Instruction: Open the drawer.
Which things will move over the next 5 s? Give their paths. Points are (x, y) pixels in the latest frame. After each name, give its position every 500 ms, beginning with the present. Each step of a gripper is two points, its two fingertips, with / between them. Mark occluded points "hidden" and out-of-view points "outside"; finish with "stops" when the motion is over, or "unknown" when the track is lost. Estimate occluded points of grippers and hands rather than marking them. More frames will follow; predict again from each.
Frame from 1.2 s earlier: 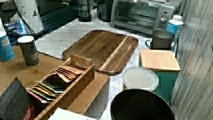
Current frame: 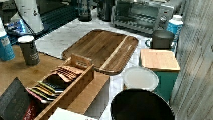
wooden drawer with black handle: (52, 86) (52, 86) (52, 86) (52, 86) (52, 86) (52, 86) (52, 86) (52, 86) (53, 85) (55, 82) (63, 73)
black robot gripper: outside outside (82, 28)/(98, 22) (79, 37)/(94, 31) (76, 47)/(90, 40) (72, 56)/(87, 49) (67, 64)/(82, 57) (67, 69)/(82, 63) (68, 69)/(83, 62) (70, 67)/(84, 60) (78, 59)/(91, 52)

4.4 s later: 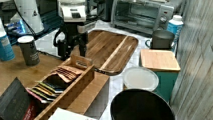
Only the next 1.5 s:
wooden drawer with black handle: (53, 84) (61, 75) (69, 66) (76, 59)
black robot gripper: (69, 69)/(83, 61) (77, 61)/(90, 54) (85, 53)/(97, 46) (90, 47)/(101, 41)

